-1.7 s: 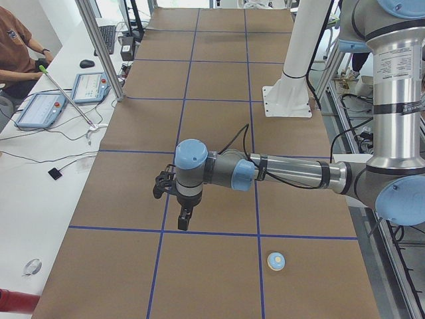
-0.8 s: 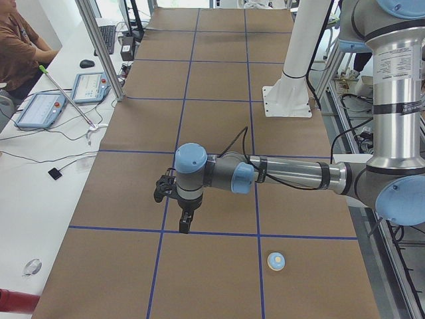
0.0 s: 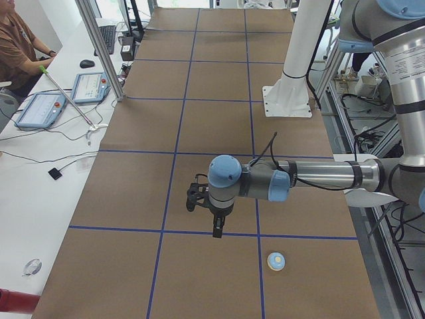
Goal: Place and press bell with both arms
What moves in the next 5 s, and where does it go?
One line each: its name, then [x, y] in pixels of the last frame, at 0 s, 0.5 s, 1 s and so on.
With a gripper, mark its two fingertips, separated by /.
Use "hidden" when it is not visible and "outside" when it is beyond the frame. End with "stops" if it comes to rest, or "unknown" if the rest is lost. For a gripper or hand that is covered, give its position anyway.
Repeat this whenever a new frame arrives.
robot's left gripper: [217, 233]/[221, 210] [257, 251]/[257, 226] [275, 269]/[271, 243] [276, 269]/[270, 244] [258, 249]/[251, 226] [266, 231]/[254, 211] [264, 227]/[245, 213] [260, 223]/[237, 216] [269, 223]/[244, 223] [275, 230]/[252, 236] [275, 240]/[253, 248]

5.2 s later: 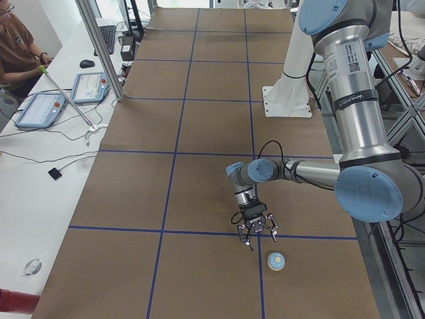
blue call bell: [276, 261] [276, 261] [276, 261] [276, 261] [277, 263] [277, 264] [273, 265] [265, 265] [243, 254] [193, 216] [178, 169]
robot's left gripper: [274, 243]/[254, 251] [276, 246]/[256, 254] [279, 252]/[259, 260] [283, 255]/[263, 263] [284, 257]/[267, 265] [284, 261]/[271, 267] [289, 266]/[275, 272] [289, 267]/[274, 272] [250, 256]/[233, 256] [197, 220]/[184, 216] [167, 176]/[159, 170]

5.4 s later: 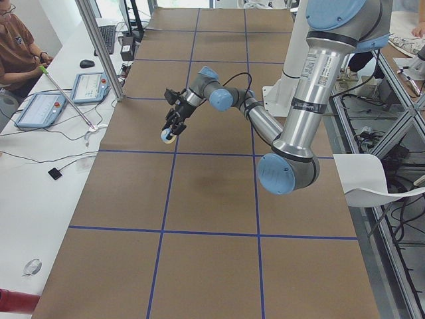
blue call bell: [168, 136] [183, 114] [195, 98] [200, 95] [204, 93] [203, 94] [202, 94] [202, 96] [203, 98] stops
robot's left gripper: [167, 140]/[164, 132] [181, 108]/[181, 101] [194, 102]/[196, 94] [198, 103]/[201, 95] [200, 93]/[204, 86] [198, 95]/[203, 88] [198, 96]/[202, 90] [197, 98]/[202, 92] [198, 97]/[202, 91] [198, 94]/[204, 85] [189, 89]/[196, 79]

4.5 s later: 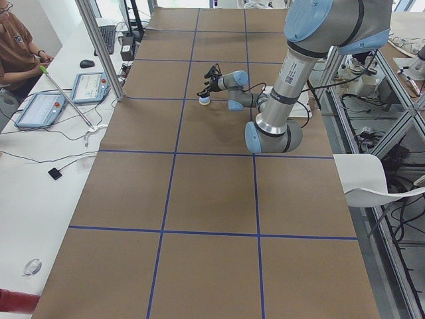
robot's left gripper: [198, 94]/[204, 85] [189, 89]/[196, 79] [170, 106]/[177, 95] [151, 138]/[160, 126] [140, 173]/[152, 161] [140, 196]/[153, 181] [153, 201]/[164, 183] stops
robot's right gripper: [215, 10]/[215, 6] [212, 9]/[211, 5] [204, 11]/[204, 8] [198, 24]/[199, 19] [200, 39]/[201, 34] [207, 58]/[208, 51] [215, 70]/[217, 62] [216, 79]/[218, 71] [209, 92]/[211, 83] [206, 97]/[208, 93] [207, 96]/[207, 96]

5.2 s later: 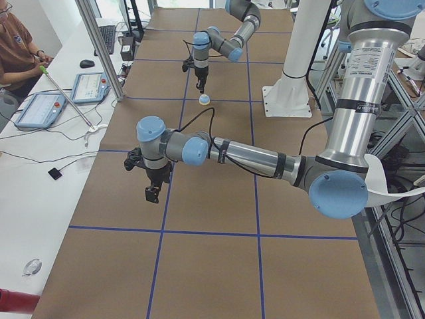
robot's left gripper: [156, 202]/[167, 184] [156, 202]/[167, 184] [157, 202]/[167, 184] [157, 202]/[167, 184] [155, 203]/[166, 185] [156, 214]/[166, 194] [153, 232]/[166, 210] [166, 244]/[179, 221] [166, 239]/[177, 216] [169, 240]/[178, 217] [174, 243]/[183, 219]
robot's right gripper: [208, 97]/[208, 97] [209, 99]/[209, 99] [209, 100]/[209, 100] [205, 96]/[205, 96] [202, 82]/[204, 75] [205, 57]/[204, 49] [204, 37]/[202, 30] [208, 19]/[204, 12] [212, 13]/[210, 6] [214, 11]/[213, 5] [215, 12]/[214, 6]

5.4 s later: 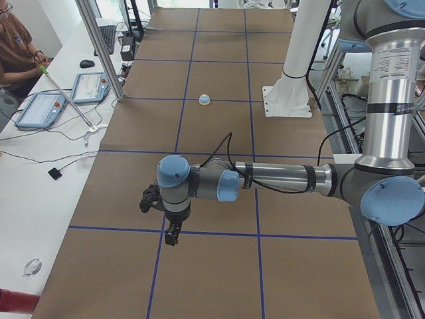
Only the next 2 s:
robot's left gripper: [175, 242]/[185, 219] [178, 244]/[188, 220] [181, 246]/[191, 223] stops

